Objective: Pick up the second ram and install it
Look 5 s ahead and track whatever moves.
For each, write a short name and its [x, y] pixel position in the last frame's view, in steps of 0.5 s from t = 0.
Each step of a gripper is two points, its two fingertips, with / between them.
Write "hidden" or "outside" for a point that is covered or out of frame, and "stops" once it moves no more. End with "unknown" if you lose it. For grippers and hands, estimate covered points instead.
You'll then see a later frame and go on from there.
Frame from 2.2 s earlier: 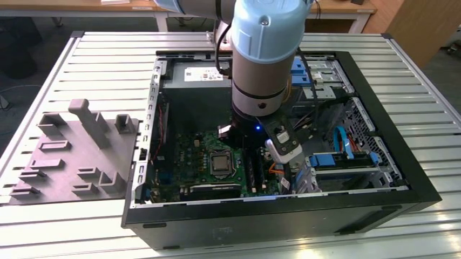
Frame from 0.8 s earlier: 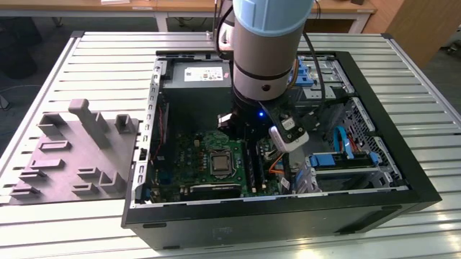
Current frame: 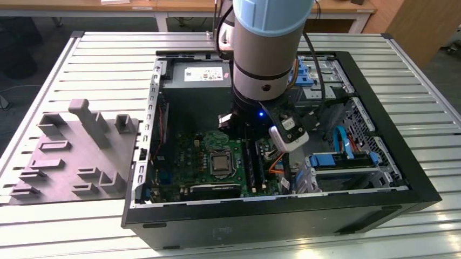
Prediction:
gripper: [254, 149]/[250, 149] [252, 149]/[252, 149] [253, 149]/[252, 149] [253, 149]/[252, 149] [252, 148]/[252, 148] [252, 145]/[251, 145] [251, 142]/[251, 142] [250, 138]/[250, 138] stops

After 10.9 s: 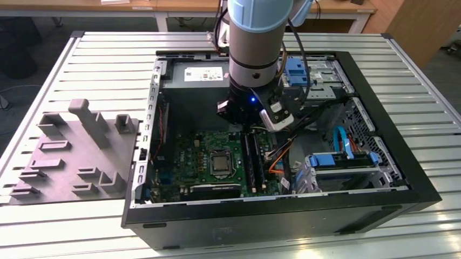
gripper: [247, 134]/[247, 134] [248, 132]/[247, 132] [248, 129]/[248, 129] [248, 127]/[248, 127] [248, 127]/[248, 127] [249, 129]/[249, 129] [250, 134]/[249, 134] [251, 140]/[250, 140] [252, 148]/[252, 148] [253, 154]/[253, 154] [254, 158]/[253, 158]

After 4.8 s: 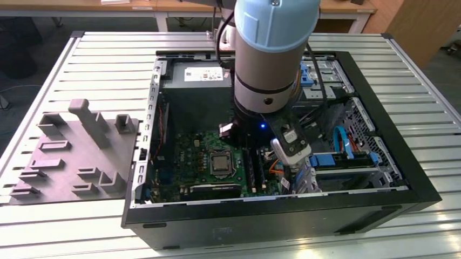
gripper: [253, 157]/[253, 157] [254, 161]/[254, 161] [255, 167]/[255, 167] [255, 168]/[255, 168] [255, 169]/[255, 169] [255, 170]/[255, 170] stops

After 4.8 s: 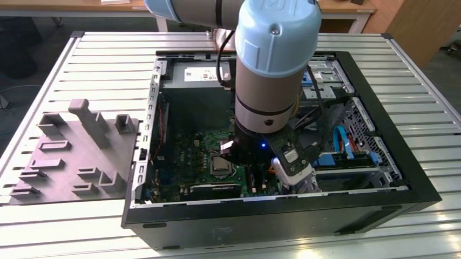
gripper: [254, 173]/[254, 173] [254, 173]/[254, 173] [254, 173]/[254, 173] [254, 173]/[254, 173] [254, 174]/[254, 174] [254, 174]/[254, 174] [255, 171]/[255, 171] [256, 166]/[256, 166] [256, 165]/[256, 165] [256, 164]/[256, 164] [255, 158]/[255, 158]

